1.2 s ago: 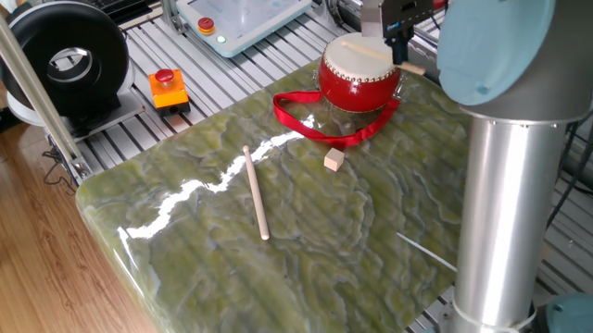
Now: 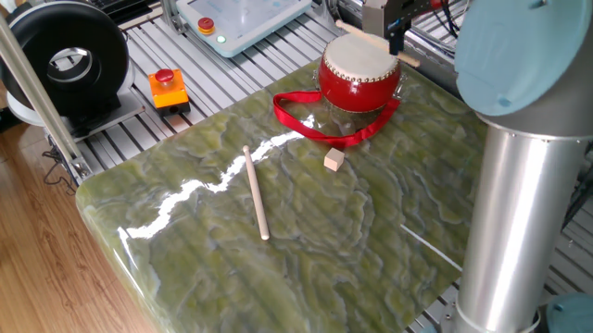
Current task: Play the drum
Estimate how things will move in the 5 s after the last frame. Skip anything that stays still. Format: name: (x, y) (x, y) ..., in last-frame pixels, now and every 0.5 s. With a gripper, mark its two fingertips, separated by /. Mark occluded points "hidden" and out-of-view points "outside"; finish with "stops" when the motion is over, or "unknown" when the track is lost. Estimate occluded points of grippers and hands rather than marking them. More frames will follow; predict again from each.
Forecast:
wooden drumstick: (378, 43) (387, 54) (395, 63) (396, 60) (398, 57) (399, 56) (401, 57) (397, 51) (364, 45) (331, 39) (315, 42)
gripper: (395, 53)/(397, 52) (407, 64)/(409, 63) (421, 64)/(423, 64) (419, 53)/(421, 52) (415, 51)/(417, 50) (425, 61)/(427, 60) (431, 58)/(434, 57) (423, 55)/(426, 54) (390, 47)/(393, 46) (349, 53)/(351, 52) (325, 60)/(328, 58)

